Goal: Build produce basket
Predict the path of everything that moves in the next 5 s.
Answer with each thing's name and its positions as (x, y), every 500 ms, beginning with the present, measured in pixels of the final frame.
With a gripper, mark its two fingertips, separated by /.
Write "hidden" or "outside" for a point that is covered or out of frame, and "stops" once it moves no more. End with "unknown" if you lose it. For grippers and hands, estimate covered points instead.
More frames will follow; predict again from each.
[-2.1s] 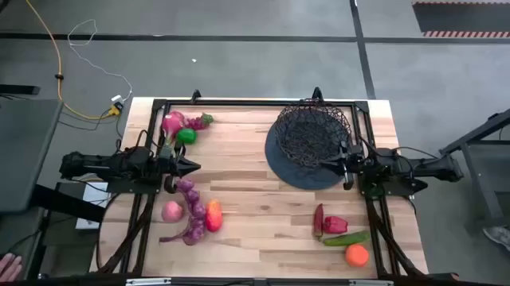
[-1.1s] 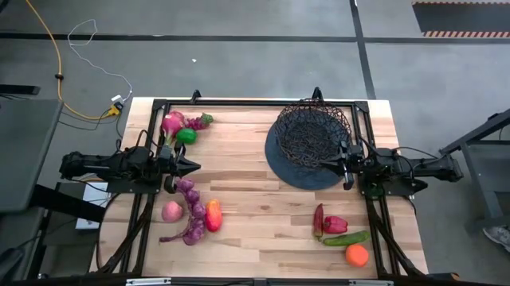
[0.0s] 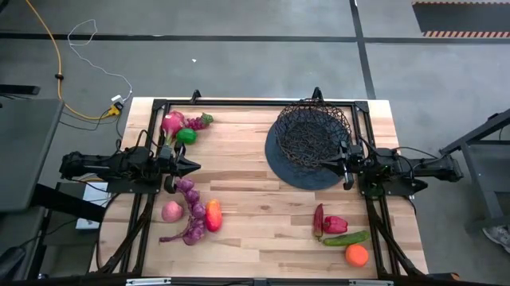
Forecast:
robot's left gripper: (201, 168)/(201, 168) (201, 168)/(201, 168) (201, 168)/(200, 168) (201, 168)/(200, 168) (201, 168)/(201, 168) (198, 164)/(198, 164) (189, 140)/(189, 140) (197, 139)/(202, 147) (178, 130)/(188, 143) (182, 129)/(187, 143) (183, 129)/(187, 144)

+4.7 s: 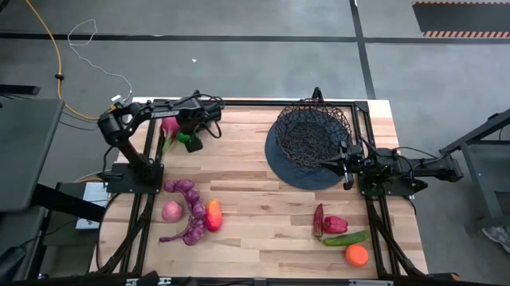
green lime: (186, 136) (185, 136) (186, 135) (187, 133) (209, 120) (228, 114) (240, 133) (255, 128) (271, 126) (291, 133) (290, 133)
robot's left gripper: (182, 128)/(187, 142) (183, 130)/(186, 144) (183, 131)/(186, 143) (185, 129)/(191, 139) (216, 105)/(222, 113) (230, 114)/(234, 126) (239, 131)/(239, 140) (239, 128)/(240, 138) (275, 121)/(280, 133) (289, 128)/(293, 142) (286, 126)/(291, 141)

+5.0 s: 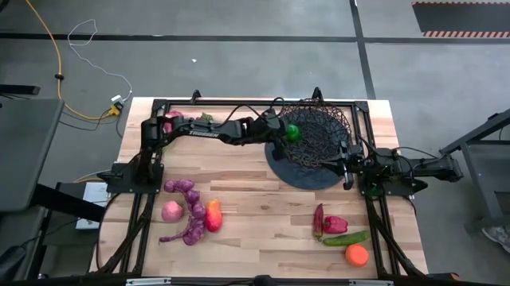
green lime: (290, 133) (312, 133) (315, 130) (318, 128) stops
robot's left gripper: (286, 126)/(291, 141) (285, 115)/(291, 131) (277, 100)/(283, 114) (236, 106)/(239, 120) (207, 102)/(210, 118) (208, 110)/(208, 124) (203, 118)/(201, 134) stops
robot's right gripper: (320, 163)/(320, 163) (320, 163)/(320, 163) (320, 163)/(320, 163) (320, 163)/(320, 163) (320, 163)/(320, 163) (336, 133)/(336, 133) (328, 123)/(328, 123) (304, 131)/(305, 129) (322, 201)/(334, 193) (314, 218)/(328, 214) (313, 218)/(327, 215)

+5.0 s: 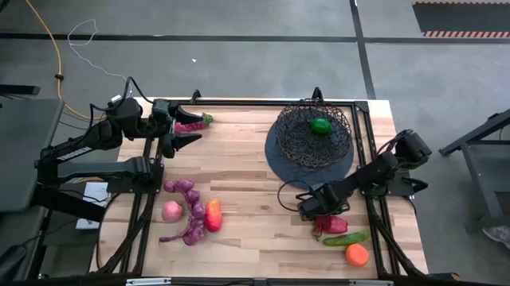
red chili pepper: (319, 222) (323, 222) (316, 184) (309, 146) (303, 128) (299, 131) (294, 133) stops
robot's left gripper: (203, 120)/(202, 135) (202, 117)/(202, 132) (202, 117)/(202, 132) (201, 113)/(202, 128) (199, 108)/(202, 122) stops
robot's right gripper: (313, 218)/(327, 215) (315, 215)/(321, 213) (287, 199)/(289, 197) (282, 130)/(283, 128) (297, 118)/(300, 118) (296, 123)/(299, 124) (296, 121)/(305, 124) (289, 125)/(297, 120) (276, 144)/(280, 133) (298, 170)/(300, 161) (330, 232)/(331, 222)

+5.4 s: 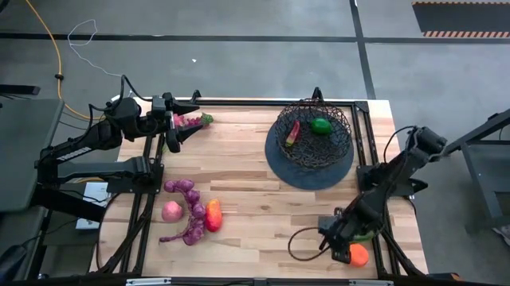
green cucumber: (351, 238) hidden hidden hidden hidden hidden hidden (332, 207) (306, 152) (285, 110) (290, 109)
orange: (357, 255) (359, 260) (361, 266) stops
robot's right gripper: (335, 252)/(336, 240) (336, 248)/(339, 237) (339, 250)/(340, 238) (346, 248)/(358, 247) (348, 243)/(360, 242) (345, 239)/(357, 238) (356, 241)/(361, 240) (350, 235)/(354, 232) (284, 159)/(285, 154) (277, 129)/(278, 123) (279, 116)/(282, 112)

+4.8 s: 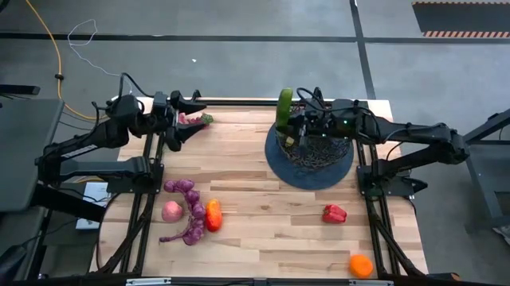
green cucumber: (284, 110) (300, 107) (297, 114) (294, 121) (291, 126) stops
robot's right gripper: (277, 127)/(278, 122) (293, 122)/(298, 121) (288, 132)/(293, 133) (285, 129)/(296, 130) (289, 134)/(297, 127) (275, 143)/(277, 129) (279, 160)/(280, 148) (329, 218)/(332, 205) (336, 220)/(340, 207) stops

